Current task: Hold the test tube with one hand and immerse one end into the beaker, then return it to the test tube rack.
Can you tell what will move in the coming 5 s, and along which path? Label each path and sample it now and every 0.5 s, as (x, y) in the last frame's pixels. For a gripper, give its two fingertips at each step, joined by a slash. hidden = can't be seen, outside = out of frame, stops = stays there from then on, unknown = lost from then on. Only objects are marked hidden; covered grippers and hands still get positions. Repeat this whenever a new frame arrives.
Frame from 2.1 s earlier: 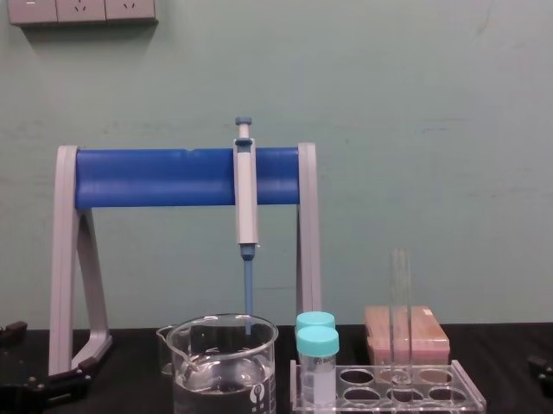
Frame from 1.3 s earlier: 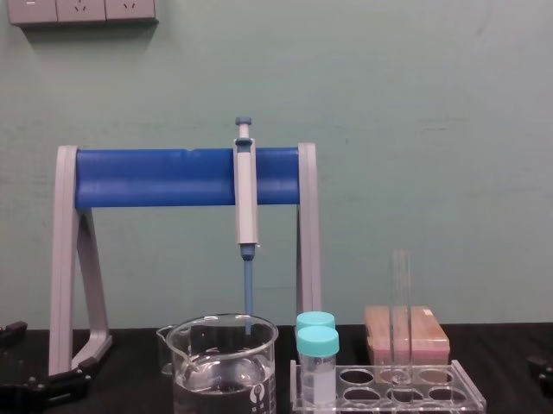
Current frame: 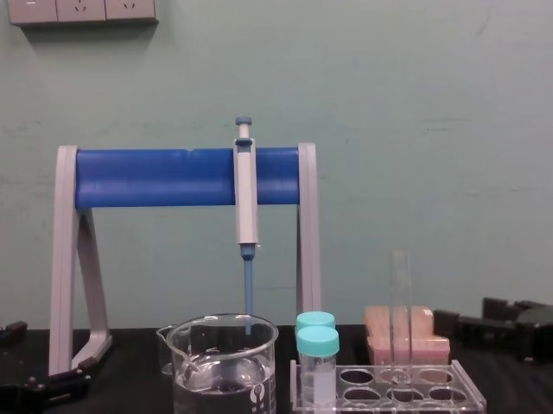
glass test tube: (401, 351) (401, 351) (401, 351) (401, 351) (401, 351) (403, 351) (402, 339) (404, 291) (416, 209) (418, 215) (421, 220)
right gripper: (437, 323)/(486, 309) (393, 314)/(440, 297) (365, 317)/(408, 299) (370, 315)/(404, 301) (375, 313)/(399, 303) (380, 310)/(397, 304) (380, 298)/(396, 293) (385, 250)/(401, 245) (399, 169)/(416, 165) (401, 174)/(418, 170) (402, 178)/(419, 174)

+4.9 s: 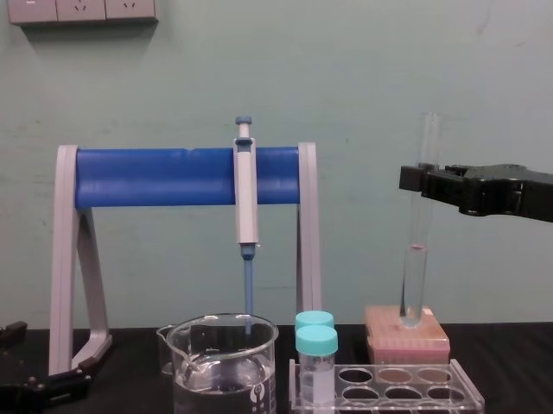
glass test tube: (421, 220) (420, 222) (419, 225) (419, 226) (418, 227) (417, 225) (418, 225) (420, 225) (401, 207) (340, 181) (253, 185)
right gripper: (403, 178)/(419, 173) (402, 180)/(419, 175) (401, 182)/(418, 177) (401, 182)/(418, 178) (400, 183)/(417, 180) (399, 183)/(416, 180) (400, 182)/(417, 178) (401, 182)/(418, 178) (384, 164)/(401, 159) (324, 137)/(341, 133) (239, 136)/(257, 134)

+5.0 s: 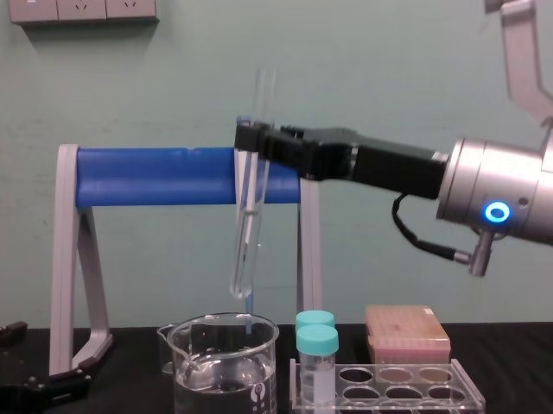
glass test tube: (253, 185) (242, 248) (239, 284) (231, 292) (228, 300) (230, 300) stops
right gripper: (239, 136)/(257, 134) (223, 201)/(242, 197) (219, 241)/(234, 235) (211, 248)/(226, 242) (208, 255)/(224, 249) stops

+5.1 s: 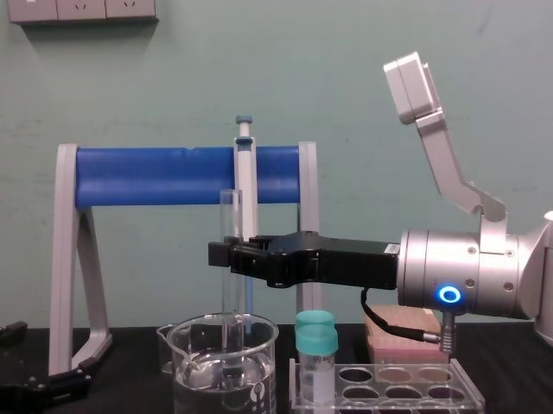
glass test tube: (232, 298) (232, 300) (232, 300) (231, 300) (231, 299) (231, 298) (230, 262) (267, 159) (377, 168) (406, 223) (410, 263)
right gripper: (212, 254)/(226, 248) (211, 255)/(226, 249) (211, 255)/(226, 249) (211, 255)/(225, 249) (210, 255)/(225, 249) (210, 254)/(225, 248) (209, 218)/(225, 213) (250, 115)/(267, 111) (361, 124)/(378, 121) (388, 176)/(405, 173) (391, 218)/(408, 213)

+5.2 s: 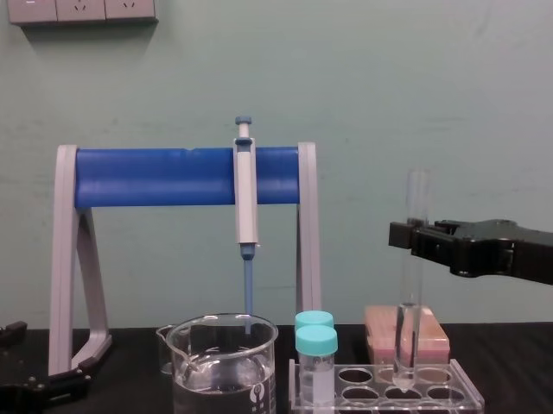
glass test tube: (411, 279) (407, 290) (404, 306) (401, 318) (399, 330) (397, 341) (396, 346) (395, 350) (391, 352) (389, 353) (386, 353)
right gripper: (392, 235)/(410, 229) (387, 246)/(404, 240) (384, 263)/(399, 257) (380, 276)/(396, 270) (377, 289)/(393, 282) (376, 300)/(391, 293) (374, 307)/(389, 299) (372, 310)/(387, 302) (365, 313)/(388, 300) (398, 308)/(433, 296) (441, 302)/(487, 293)

